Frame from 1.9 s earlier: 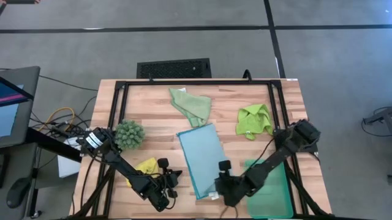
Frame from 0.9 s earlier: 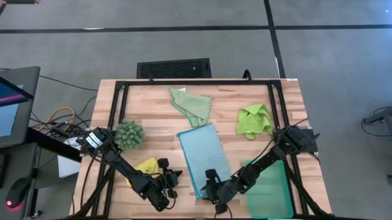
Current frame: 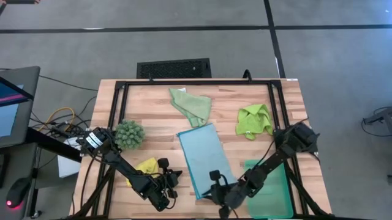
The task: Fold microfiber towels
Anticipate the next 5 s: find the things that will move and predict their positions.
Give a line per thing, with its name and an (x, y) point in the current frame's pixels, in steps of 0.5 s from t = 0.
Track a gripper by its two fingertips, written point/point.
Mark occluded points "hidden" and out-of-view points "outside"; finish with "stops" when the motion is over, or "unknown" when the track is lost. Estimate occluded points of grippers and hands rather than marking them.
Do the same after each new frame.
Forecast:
blue microfiber towel: (206, 161) (206, 161) (205, 161) (204, 162) (203, 163) (202, 162) (201, 157) (200, 154) (199, 152) (199, 149) (199, 148)
robot's left gripper: (181, 171)/(181, 171) (181, 171)/(181, 171) (181, 172)/(181, 172) (186, 171)/(186, 171) (191, 174)/(191, 175) (190, 174)/(190, 174) (173, 169)/(173, 170) stops
robot's right gripper: (202, 196)/(202, 194) (212, 201)/(209, 192) (212, 193)/(211, 190) (209, 196)/(208, 196) (209, 199)/(209, 199) (206, 180)/(206, 180) (197, 159)/(197, 159) (194, 146)/(194, 145) (191, 140)/(191, 139) (192, 140)/(191, 138) (195, 144)/(194, 139)

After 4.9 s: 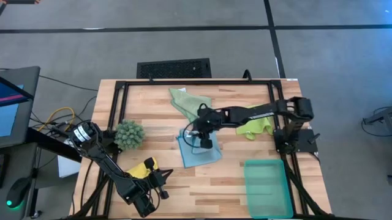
robot's left gripper: (173, 169)/(173, 170) (173, 170)/(173, 170) (173, 170)/(173, 170) (173, 170)/(173, 170) (173, 170)/(173, 170) (173, 170)/(173, 170) (173, 171)/(173, 171) (173, 171)/(173, 171) (179, 182)/(179, 183) (187, 182)/(187, 182) (184, 182)/(184, 182)
robot's right gripper: (193, 137)/(192, 132) (198, 156)/(196, 152) (197, 152)/(196, 148) (197, 142)/(197, 141) (199, 132)/(199, 132) (194, 158)/(194, 154) (193, 154)/(192, 147) (192, 151)/(192, 150) (208, 164)/(208, 164) (200, 154)/(200, 149) (198, 144)/(197, 141)

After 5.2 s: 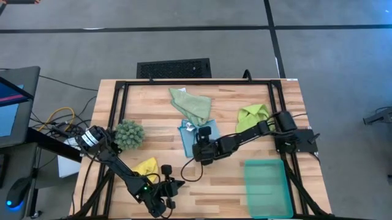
blue microfiber towel: (200, 139) (202, 143) (203, 150) (208, 157) (208, 157) (208, 157) (208, 159) (208, 164) stops
robot's left gripper: (184, 182)/(184, 182) (184, 184)/(184, 184) (197, 183)/(196, 191) (204, 171)/(204, 180) (203, 171)/(204, 177) (199, 166)/(200, 170) (193, 167)/(193, 167) (199, 183)/(199, 183) (197, 175)/(197, 175) (198, 170)/(198, 170) (197, 168)/(198, 169)
robot's right gripper: (198, 142)/(198, 142) (212, 165)/(212, 165) (209, 171)/(209, 171) (208, 176)/(208, 175) (208, 176)/(208, 175) (209, 178)/(209, 177) (212, 182)/(212, 180) (221, 186)/(220, 179) (221, 202)/(218, 192) (207, 201)/(204, 193) (204, 188)/(204, 188)

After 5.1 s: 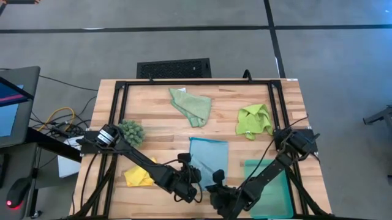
blue microfiber towel: (208, 166) (208, 161) (209, 160) (209, 160) (211, 157) (211, 157) (211, 154) stops
robot's left gripper: (197, 170)/(197, 170) (197, 178)/(197, 180) (203, 174)/(202, 182) (206, 172)/(206, 178) (199, 170)/(199, 171) (196, 173)/(196, 173) (194, 170)/(194, 170) (194, 169)/(194, 169) (194, 171)/(194, 171) (193, 166)/(193, 166) (199, 185)/(199, 185)
robot's right gripper: (207, 188)/(207, 188) (224, 175)/(224, 174) (225, 172)/(225, 172) (225, 175)/(225, 174) (227, 170)/(227, 169) (227, 177)/(227, 177) (221, 162)/(221, 161) (227, 141)/(227, 141) (226, 144)/(227, 142) (222, 155)/(226, 147) (212, 168)/(213, 160)

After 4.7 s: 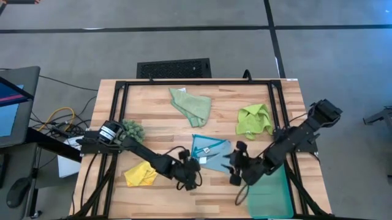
blue microfiber towel: (212, 153) (211, 153) (211, 153) (211, 153) (210, 155) (209, 157) (208, 159) stops
robot's left gripper: (197, 172)/(197, 172) (189, 174)/(189, 174) (179, 165)/(179, 165) (185, 170)/(185, 170) (193, 163)/(193, 163) (192, 175)/(192, 175) (185, 167)/(185, 167) (181, 158)/(181, 158) (184, 160)/(184, 160) (188, 164)/(188, 164) (189, 164)/(189, 164)
robot's right gripper: (221, 165)/(223, 157) (205, 163)/(205, 154) (196, 157)/(195, 149) (196, 155)/(196, 154) (194, 139)/(194, 138) (194, 147)/(194, 146) (191, 154)/(191, 153) (190, 159)/(189, 158) (191, 145)/(191, 144) (196, 146)/(196, 140) (216, 147)/(218, 142)

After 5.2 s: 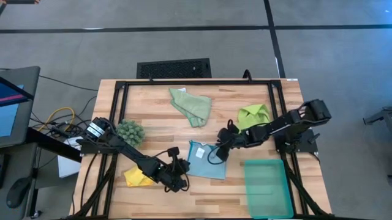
robot's left gripper: (189, 163)/(189, 163) (189, 163)/(189, 163) (189, 163)/(189, 163) (190, 160)/(190, 160) (192, 150)/(192, 150) (194, 153)/(194, 153) (195, 154)/(195, 154) (197, 145)/(197, 145) (193, 144)/(193, 144) (192, 148)/(192, 148) (198, 158)/(198, 158)
robot's right gripper: (216, 144)/(217, 141) (215, 147)/(215, 146) (223, 146)/(223, 146) (223, 147)/(223, 146) (224, 149)/(224, 148) (225, 145)/(226, 142) (225, 166)/(224, 162) (219, 178)/(219, 175) (224, 186)/(224, 185) (220, 180)/(220, 180) (219, 184)/(219, 180)

